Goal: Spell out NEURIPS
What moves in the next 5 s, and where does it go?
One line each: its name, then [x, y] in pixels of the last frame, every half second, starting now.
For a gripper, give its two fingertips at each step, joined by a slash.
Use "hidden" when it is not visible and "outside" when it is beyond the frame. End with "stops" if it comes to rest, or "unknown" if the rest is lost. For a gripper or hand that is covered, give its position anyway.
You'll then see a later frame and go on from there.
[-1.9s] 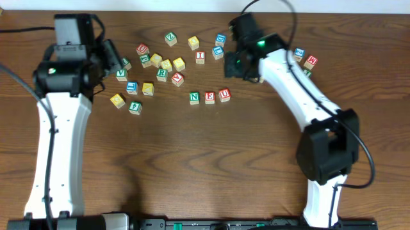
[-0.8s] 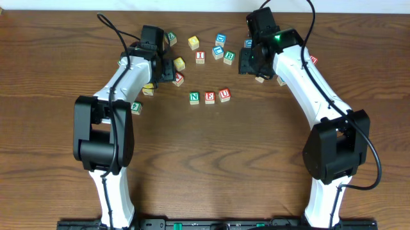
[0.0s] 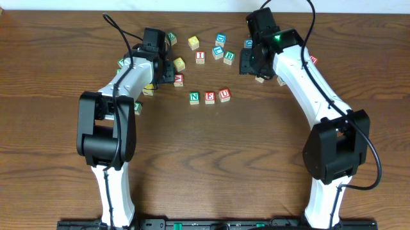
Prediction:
robot's left gripper: [156, 76]/[170, 75] [158, 76]/[168, 75] [155, 65]/[165, 64] [156, 75]/[169, 74] [159, 74]/[167, 73] [159, 75]/[167, 75] [160, 57]/[169, 57] [218, 75]/[227, 76] [239, 91]/[248, 92] [236, 91]/[244, 91] [233, 94]/[241, 94]
robot's right gripper: [243, 67]/[259, 69] [243, 67]/[260, 69] [243, 67]/[260, 69] [243, 67]/[260, 69] [243, 67]/[260, 69] [243, 67]/[260, 69] [245, 67]/[263, 68] [281, 59]/[299, 65] [294, 60]/[311, 67] stops

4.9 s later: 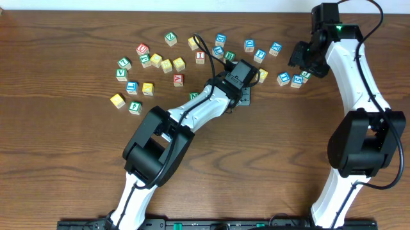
robot's left gripper: [233, 93]/[242, 93] [229, 96]/[238, 95] [225, 98]/[238, 97] [212, 71]/[227, 71] [144, 70]/[160, 66] [132, 70]/[147, 65] [132, 70]/[147, 65] [132, 70]/[147, 65] [130, 66]/[145, 62] [123, 64]/[138, 59] [123, 63]/[138, 59]
robot's right gripper: [293, 63]/[310, 70] [291, 63]/[308, 70] [290, 63]/[309, 70] [290, 64]/[291, 64] [263, 76]/[263, 76] [258, 80]/[258, 80] [258, 80]/[258, 80] [258, 69]/[259, 69] [255, 58]/[259, 59] [241, 49]/[246, 49] [240, 41]/[246, 41]

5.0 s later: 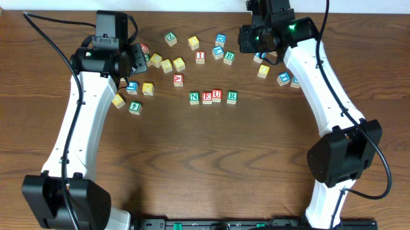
robot's left gripper: [123, 63]/[138, 59] [123, 63]/[138, 59] [123, 62]/[138, 58] [121, 60]/[137, 56] [109, 66]/[125, 61] stops
robot's right gripper: [240, 41]/[246, 41] [237, 41]/[244, 41] [245, 42]/[253, 43] [221, 27]/[239, 28] [192, 51]/[207, 51] [192, 49]/[206, 48] [194, 54]/[205, 54] [197, 54]/[203, 54] [204, 59]/[210, 59] [238, 69]/[245, 69] [242, 86]/[249, 86]

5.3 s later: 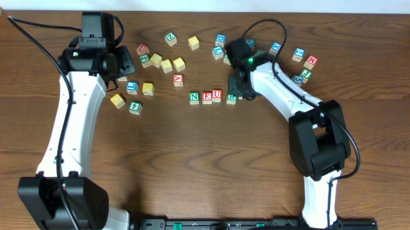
robot's right gripper: [240, 92]/[246, 92] [239, 95]/[247, 95] [238, 95]/[249, 95] [233, 77]/[246, 77] [229, 68]/[245, 68] [221, 58]/[236, 58] [252, 57]/[268, 59] [263, 44]/[277, 49] [257, 44]/[270, 51] [256, 53]/[267, 59] [258, 56]/[266, 59]

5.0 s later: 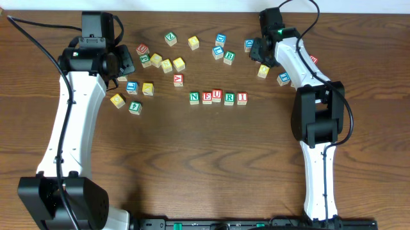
blue P block: [259, 57] [256, 61] [254, 74] [254, 84] [254, 89] [254, 93] [254, 97] stops
robot's left gripper: [109, 67]/[125, 62] [109, 67]/[125, 62] [109, 67]/[125, 62] [109, 67]/[125, 62] [109, 67]/[125, 62] [109, 67]/[125, 62] [109, 67]/[125, 62] [109, 66]/[125, 61] [121, 52]/[136, 47] [129, 51]/[143, 47] [141, 46]/[155, 42]
robot's right gripper: [258, 56]/[266, 59] [257, 47]/[264, 49] [250, 76]/[256, 77] [251, 84]/[257, 84] [252, 86]/[258, 87] [250, 91]/[255, 91] [250, 97]/[258, 97] [248, 95]/[260, 96] [245, 71]/[267, 72] stops

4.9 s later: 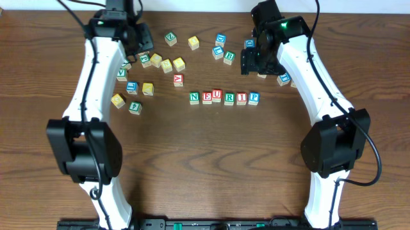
robot's left gripper: [134, 45]/[148, 41] [156, 57]/[169, 51] [156, 63]/[168, 57] [157, 64]/[169, 58] [158, 65]/[169, 60] [160, 67]/[172, 62] [162, 69]/[171, 66] [163, 68]/[170, 66] [201, 67]/[208, 67] [271, 86]/[279, 88] [267, 92]/[275, 95]
robot's right gripper: [244, 71]/[267, 72] [245, 71]/[268, 72] [245, 71]/[268, 72] [246, 71]/[269, 72] [246, 71]/[269, 72] [246, 71]/[269, 72] [246, 71]/[270, 72] [246, 69]/[269, 69] [283, 52]/[305, 58] [323, 55]/[340, 65] [322, 57]/[339, 67]

